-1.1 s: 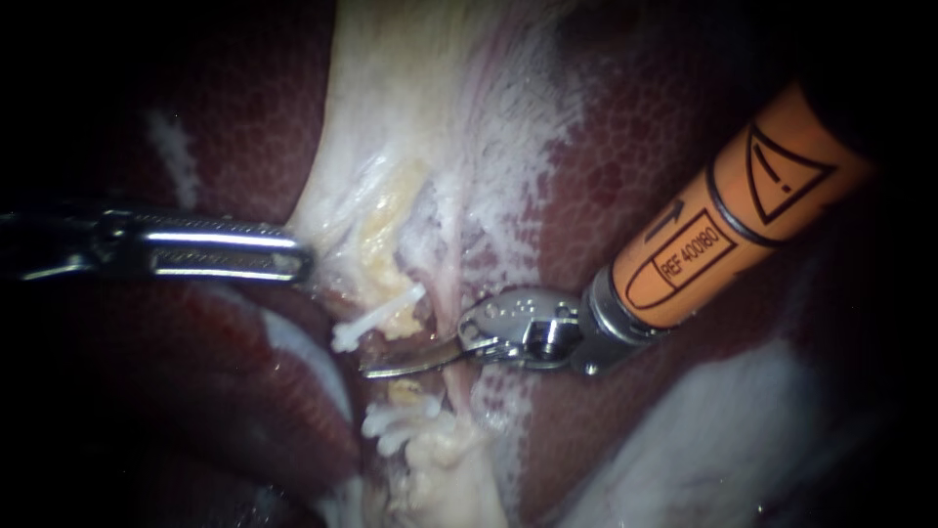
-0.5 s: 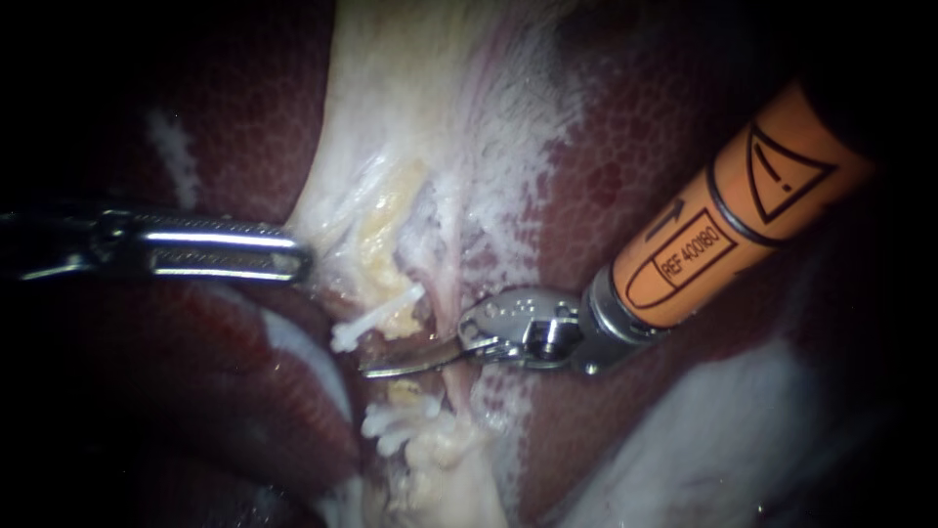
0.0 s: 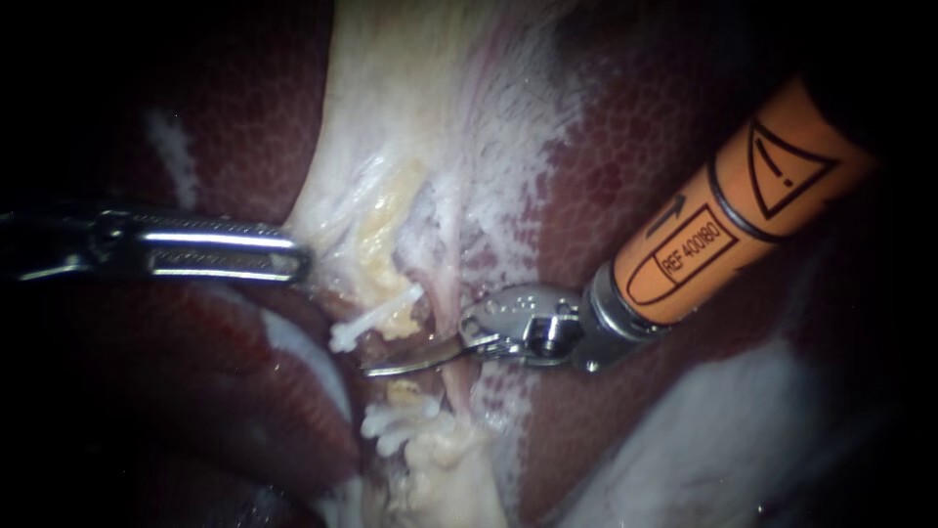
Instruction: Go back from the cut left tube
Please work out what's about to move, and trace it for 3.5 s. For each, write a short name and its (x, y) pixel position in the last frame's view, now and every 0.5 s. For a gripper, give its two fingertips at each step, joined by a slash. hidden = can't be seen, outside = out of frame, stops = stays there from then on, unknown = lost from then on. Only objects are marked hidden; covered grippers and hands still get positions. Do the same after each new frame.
pale gallbladder with duct stump: (390, 150) (389, 150) (387, 150) (387, 150) (388, 150) (396, 149) (413, 148) (432, 147)
white surgical clip: (374, 318) (373, 318) (371, 318) (370, 318) (372, 318) (384, 317) (408, 315) (436, 314)
left gripper: (308, 252)/(305, 271) (305, 254)/(302, 273) (304, 254)/(301, 273) (303, 254)/(300, 273) (306, 253)/(303, 272) (319, 253)/(316, 272) (349, 254)/(346, 273) (387, 255)/(383, 273)
right gripper (scissors): (362, 367)/(366, 374) (368, 358)/(391, 402) (424, 334)/(451, 388) (510, 279)/(536, 335) (555, 252)/(592, 327) (575, 238)/(614, 324) (581, 229)/(619, 317) (579, 226)/(617, 314)

